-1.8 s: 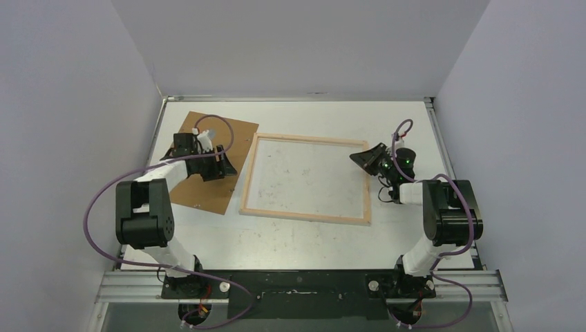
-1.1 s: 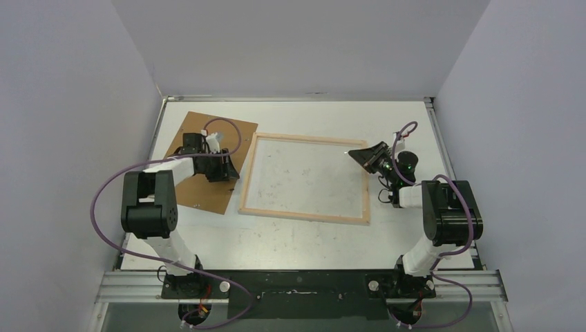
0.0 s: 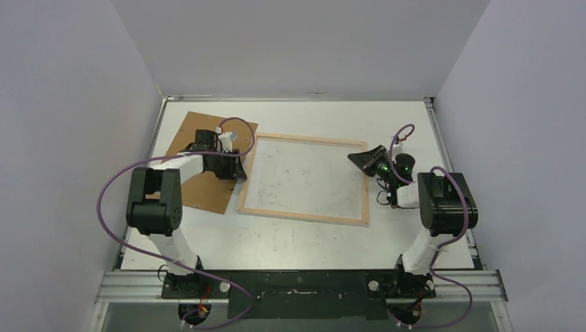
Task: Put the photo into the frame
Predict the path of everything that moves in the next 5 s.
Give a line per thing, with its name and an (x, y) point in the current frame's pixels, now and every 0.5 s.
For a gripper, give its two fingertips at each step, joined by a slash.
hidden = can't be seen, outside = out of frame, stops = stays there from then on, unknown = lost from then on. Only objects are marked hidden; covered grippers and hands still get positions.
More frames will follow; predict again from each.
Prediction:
clear glazing sheet: (304, 175) (303, 172) (304, 175) (304, 177) (304, 177) (303, 175) (303, 173) (301, 169) (300, 165) (298, 162) (295, 158)
robot's right gripper: (349, 155)/(349, 156) (350, 149)/(351, 150) (351, 155)/(352, 156) (350, 161)/(351, 161) (350, 162)/(351, 163) (349, 159)/(350, 160) (348, 154)/(349, 155) (347, 146)/(348, 148) (345, 136)/(345, 137) stops

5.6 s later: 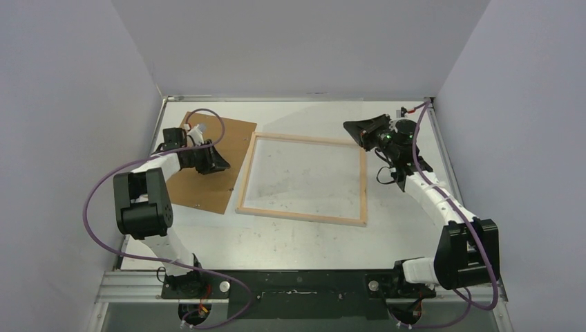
clear glazing sheet: (292, 154) (289, 153) (292, 171) (295, 172) (298, 172) (300, 173) (301, 174) stops
robot's left gripper: (225, 168)/(230, 165) (222, 166)/(226, 164) (225, 170)/(230, 167) (238, 172)/(245, 171) stops
robot's right gripper: (345, 124)/(345, 125) (339, 123)/(340, 124) (334, 151)/(335, 152) (340, 150)/(341, 151) (346, 150)/(346, 152) (345, 154)/(346, 155) (346, 156)/(346, 158) (346, 157)/(347, 158) (345, 161)/(346, 162) stops

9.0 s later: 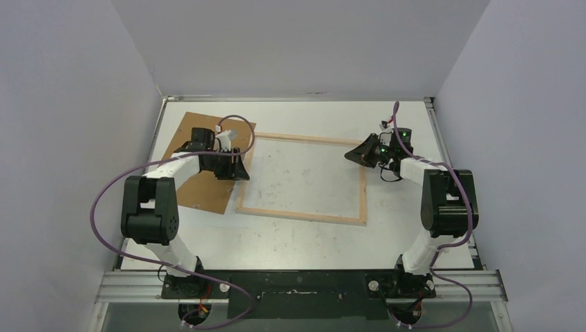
robot's right gripper: (345, 156)/(346, 157) (345, 155)/(346, 156) (345, 158)/(346, 159) (342, 164)/(352, 169) (339, 165)/(357, 169) (339, 166)/(360, 169) (340, 165)/(362, 166) (344, 164)/(350, 164) (350, 167)/(352, 167) (353, 170)/(356, 170) (354, 172)/(358, 172)

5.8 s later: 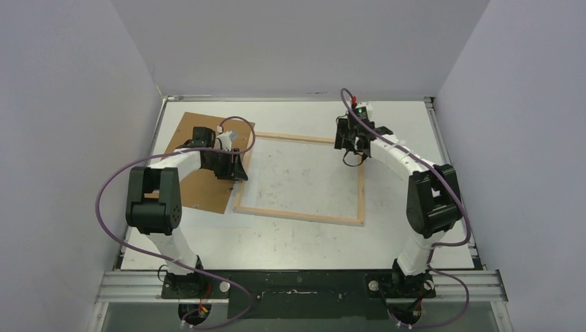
light wooden picture frame: (304, 179) (304, 179) (304, 179) (305, 179) (310, 181) (326, 182) (335, 182) stops
brown backing board: (201, 162) (201, 162) (201, 162) (202, 162) (205, 160) (209, 153) stops
clear glazing sheet: (304, 179) (304, 179) (304, 179) (305, 179) (310, 181) (326, 182) (335, 182) stops
white photo sheet: (211, 176) (211, 176) (211, 176) (211, 175) (213, 172) (218, 164) stops
robot's left gripper: (240, 178)/(247, 178) (227, 176)/(239, 182) (225, 205)/(234, 219) (227, 195)/(236, 210) (230, 192)/(239, 206) (241, 175)/(250, 188) (252, 162)/(261, 174) (240, 172)/(251, 183) (235, 176)/(246, 185) (229, 176)/(240, 185) (227, 176)/(237, 184)
robot's right gripper: (340, 145)/(358, 147) (324, 129)/(343, 129) (329, 126)/(347, 128) (332, 136)/(348, 138) (348, 145)/(362, 148) (363, 160)/(376, 164) (365, 176)/(379, 180) (349, 130)/(370, 134) (350, 141)/(367, 143) (344, 141)/(359, 143) (348, 139)/(356, 141)

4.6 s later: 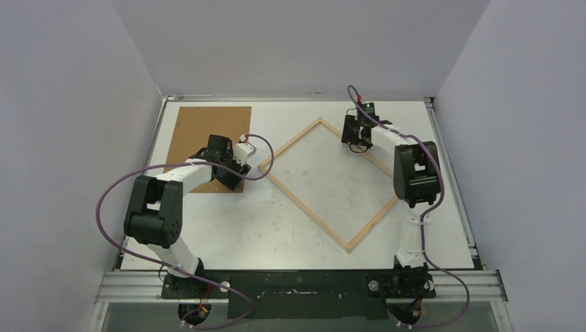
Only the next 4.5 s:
robot's left gripper: (228, 176)/(239, 184) (227, 175)/(237, 184) (224, 176)/(234, 184) (215, 186)/(227, 195) (190, 171)/(209, 179) (170, 186)/(188, 191) (162, 200)/(180, 205) (156, 199)/(173, 206) stops
robot's right gripper: (344, 141)/(358, 143) (351, 139)/(359, 141) (372, 147)/(379, 150) (377, 154)/(390, 162) (325, 139)/(350, 146) (268, 177)/(292, 178) (264, 182)/(288, 184) (258, 183)/(280, 186) (252, 185)/(273, 190) (245, 184)/(265, 190)

